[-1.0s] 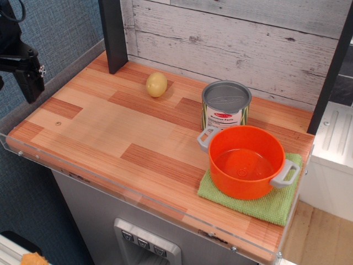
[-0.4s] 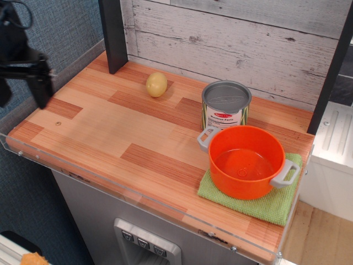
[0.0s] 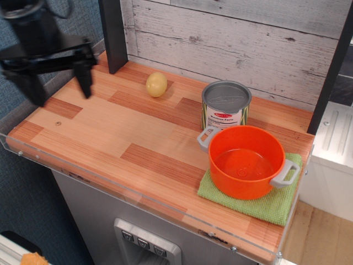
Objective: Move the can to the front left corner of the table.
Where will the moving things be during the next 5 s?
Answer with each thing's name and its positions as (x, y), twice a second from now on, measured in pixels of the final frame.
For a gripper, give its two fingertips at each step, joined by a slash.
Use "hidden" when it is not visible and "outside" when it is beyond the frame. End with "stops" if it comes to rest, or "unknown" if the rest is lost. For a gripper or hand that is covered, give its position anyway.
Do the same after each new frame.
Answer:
green and yellow can: (226, 110) (226, 110) (226, 110) (222, 108) (219, 107) (215, 106) (193, 105) (163, 107) (133, 110) (103, 111) (82, 108)
black robot gripper: (40, 105)/(88, 98) (131, 101)/(177, 83) (219, 104)/(250, 76) (227, 108)/(253, 80) (236, 111)/(257, 85) (244, 115)/(261, 90) (220, 124)/(233, 98) (190, 128)/(202, 102) (157, 133)/(172, 109) (124, 130)/(140, 105) (95, 124)/(115, 100)

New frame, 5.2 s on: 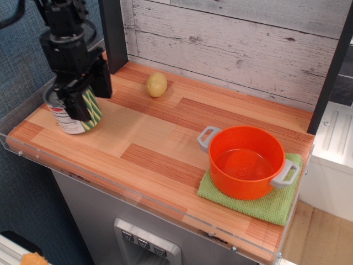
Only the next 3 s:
black robot gripper: (83, 121)/(105, 98) (83, 117)/(105, 93) (103, 110)/(125, 87) (108, 101)/(140, 89) (114, 91)/(155, 91) (100, 83)/(143, 91) (83, 78)/(125, 89)

